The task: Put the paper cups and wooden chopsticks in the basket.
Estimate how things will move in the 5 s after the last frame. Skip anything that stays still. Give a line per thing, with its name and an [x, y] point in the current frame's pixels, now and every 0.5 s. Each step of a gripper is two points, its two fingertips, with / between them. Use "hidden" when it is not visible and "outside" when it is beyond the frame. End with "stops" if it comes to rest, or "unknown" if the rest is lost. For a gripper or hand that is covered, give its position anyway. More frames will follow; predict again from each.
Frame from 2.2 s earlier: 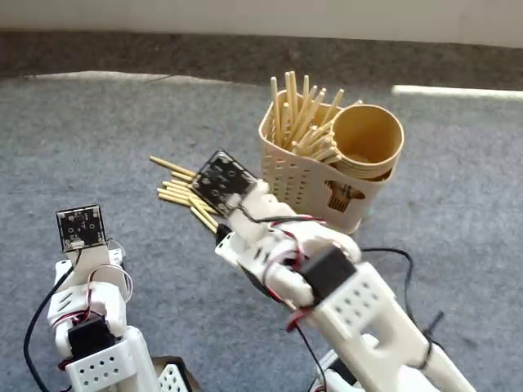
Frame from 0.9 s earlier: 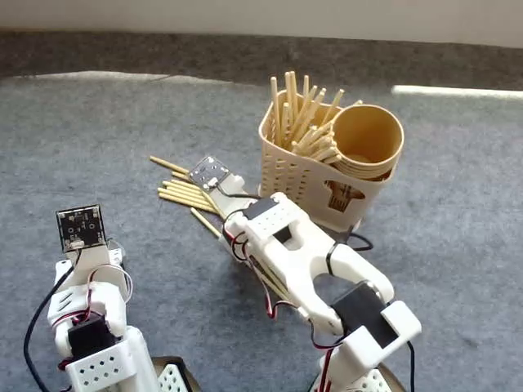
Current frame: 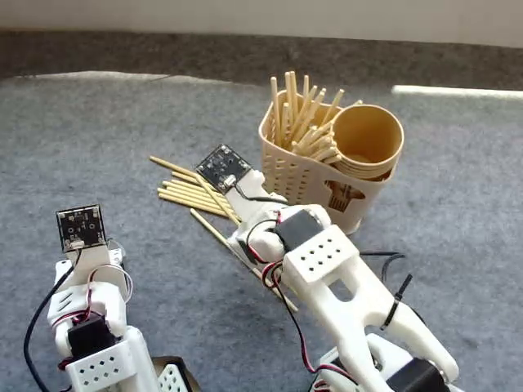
wooden chopstick: [243, 228] [248, 210] [275, 187] [309, 177] [311, 176] [311, 176] [311, 175] [316, 166] [355, 122] [353, 71] [324, 80]
wooden chopstick: [244, 259] [244, 259] [244, 259] [244, 259] [244, 259] [244, 259] [240, 262] [223, 276] stops
left gripper: [105, 255]/[111, 253] [109, 250]/[117, 248] [130, 229]/[148, 228] [159, 223]/[183, 224] [185, 225]/[210, 225] [197, 239]/[221, 235] [202, 240]/[221, 236] [201, 241]/[208, 240] stops
right gripper: [242, 233]/[248, 229] [246, 218]/[254, 216] [269, 193]/[280, 192] [301, 178]/[313, 178] [303, 176]/[315, 177] [303, 176]/[315, 177] [303, 176]/[315, 177] [308, 167]/[320, 168] [339, 120]/[354, 122] [341, 66]/[355, 68] [327, 51]/[345, 51]

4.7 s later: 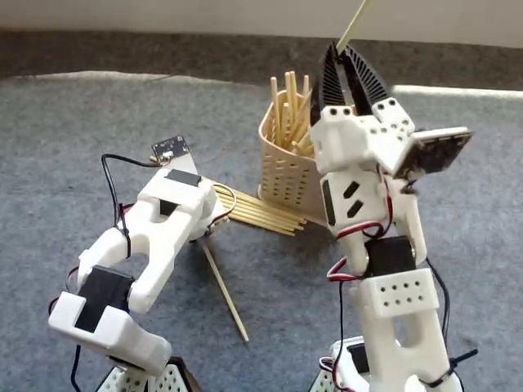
wooden chopstick: [339, 50] [315, 99] [300, 130] stops
wooden chopstick: [219, 277] [219, 277] [219, 277] [216, 275] [199, 266] [189, 243] [176, 196] [158, 124] [204, 84] [252, 90] [280, 122]
left gripper: [199, 241]/[205, 239] [199, 241]/[205, 239] [199, 241]/[205, 239] [195, 239]/[202, 238] [178, 232]/[184, 230] [166, 206]/[172, 203] [146, 157]/[153, 153] [120, 92]/[128, 88] [176, 55]/[184, 52] [236, 59]/[246, 59] [276, 87]/[289, 90]
right gripper: [333, 43]/[345, 46] [323, 56]/[344, 55] [299, 96]/[319, 94] [262, 167]/[269, 166] [260, 196]/[267, 195] [260, 202]/[266, 201] stops

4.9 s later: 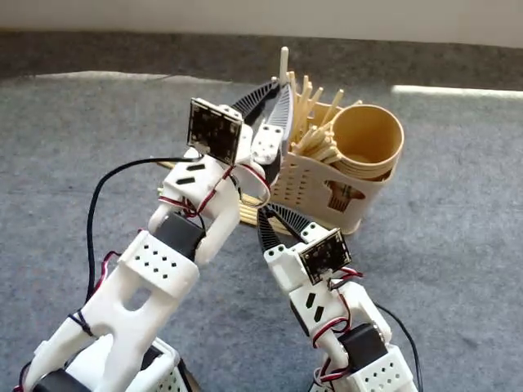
wooden chopstick: [282, 114] [271, 154] stops
wooden chopstick: [226, 215] [226, 215] [226, 215] [226, 215] [226, 215] [226, 215] [226, 215] [226, 215] [226, 212] [215, 238] [202, 255]
left gripper: [276, 82]/[288, 83] [273, 107]/[295, 115] [241, 113]/[256, 117] [209, 118]/[217, 119] [160, 139]/[166, 138] [149, 171]/[155, 170] [157, 194]/[167, 189] [164, 208]/[181, 199] [170, 203]/[188, 197] [167, 215]/[184, 213] [167, 222]/[178, 221]

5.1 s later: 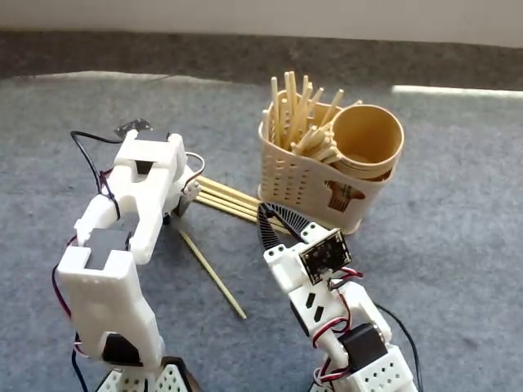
wooden chopstick: [200, 257] [193, 252] [181, 175] [200, 118] [240, 76] [266, 70] [270, 118] [272, 148] stops
left gripper: [168, 223]/[177, 222] [164, 209]/[172, 207] [151, 134]/[159, 131] [172, 75]/[181, 73] [217, 28]/[226, 27] [246, 7]/[260, 8] [252, 26]/[275, 27] [224, 41]/[247, 41] [169, 79]/[184, 75] [163, 147]/[180, 140] [177, 173]/[191, 163]

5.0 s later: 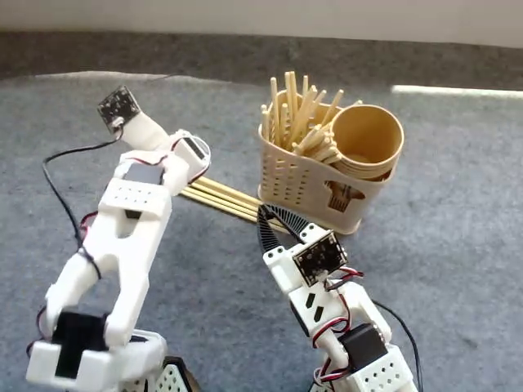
wooden chopstick: [215, 184] [215, 187] [214, 191] [214, 194] [214, 206] [215, 217] [212, 218] [208, 216] [204, 214] stops
wooden chopstick: [238, 195] [238, 206] [238, 216] [239, 226] [238, 231] [237, 235] stops
wooden chopstick: [235, 199] [235, 210] [234, 220] [233, 230] [232, 234] [231, 238] stops
wooden chopstick: [230, 200] [228, 211] [226, 222] [223, 234] [221, 237] [219, 240] stops
wooden chopstick: [235, 207] [232, 218] [229, 228] [226, 239] [224, 242] [222, 245] stops
wooden chopstick: [226, 208] [222, 220] [218, 231] [215, 243] [213, 245] stops
left gripper: [177, 173]/[191, 163] [180, 179]/[193, 169] [182, 186]/[195, 175] [185, 192]/[197, 181] [196, 209]/[208, 200] [207, 225]/[220, 218] [186, 224]/[199, 217] [157, 218]/[170, 211] [128, 212]/[141, 205] [124, 241]/[135, 234] [102, 251]/[111, 245]
right gripper: [260, 206]/[266, 204] [260, 206]/[266, 204] [260, 206]/[266, 204] [260, 206]/[266, 204] [260, 206]/[266, 204] [260, 206]/[266, 204] [260, 209]/[267, 207] [261, 213]/[267, 211] [261, 216]/[268, 215] [269, 232]/[274, 231] [260, 242]/[266, 239]

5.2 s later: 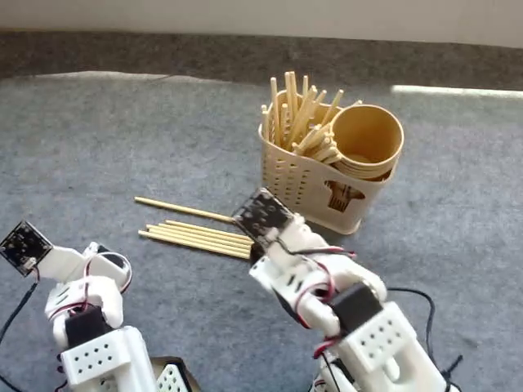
wooden chopstick: [204, 214] [204, 214] [204, 214] [203, 214] [200, 215] [201, 214] [203, 212] [201, 211] [196, 185] [191, 159] [211, 124]
left gripper: [88, 249]/[97, 244] [79, 238]/[87, 238] stops
right gripper: [252, 245]/[258, 240] [219, 244]/[229, 236] [206, 231]/[218, 221] [198, 225]/[212, 211] [203, 228]/[217, 214] [212, 228]/[223, 215] [213, 224]/[222, 215] [214, 221]/[220, 216] [206, 200]/[214, 195] [198, 178]/[207, 173] [215, 149]/[225, 146]

